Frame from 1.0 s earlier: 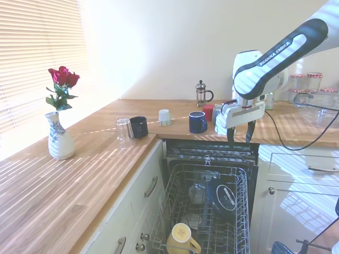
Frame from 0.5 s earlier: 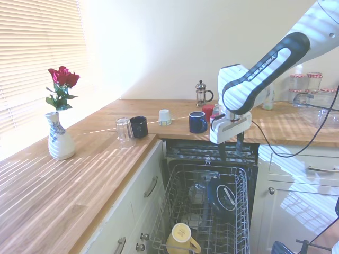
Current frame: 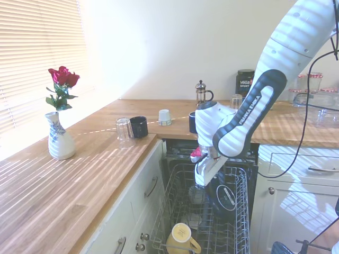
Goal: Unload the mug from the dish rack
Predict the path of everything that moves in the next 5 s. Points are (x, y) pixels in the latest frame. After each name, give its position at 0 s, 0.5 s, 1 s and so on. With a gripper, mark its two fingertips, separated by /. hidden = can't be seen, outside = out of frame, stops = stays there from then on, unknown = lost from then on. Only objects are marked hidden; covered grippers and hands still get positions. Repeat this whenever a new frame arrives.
yellow mug: (182, 241) (182, 241) (182, 241) (182, 241) (182, 241) (182, 241) (181, 241) (181, 240) (180, 238) (180, 237) (177, 231)
gripper: (221, 182)/(212, 195) (213, 211)/(205, 226) (206, 222)/(201, 239) (200, 227)/(196, 244) (196, 228)/(193, 245) (194, 233)/(191, 250) (195, 234)/(192, 251) (194, 235)/(192, 249) (194, 239)/(193, 244) (193, 239)/(193, 241) (190, 230)/(190, 232)

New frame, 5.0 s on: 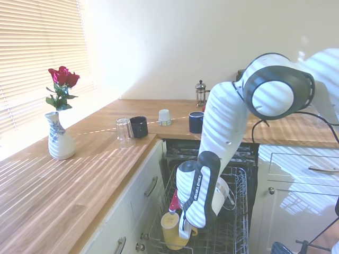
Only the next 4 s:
yellow mug: (177, 231) (181, 204) (205, 177) (226, 151) (236, 137) (243, 130) (246, 125) (246, 123) (240, 122)
gripper: (190, 230)/(190, 232) (195, 205)/(194, 206) (224, 174)/(223, 175) (237, 153)/(237, 154) (247, 142)/(246, 142) (253, 135)/(253, 136) (257, 130)/(256, 130) (255, 127)/(254, 127) (249, 129)/(248, 129)

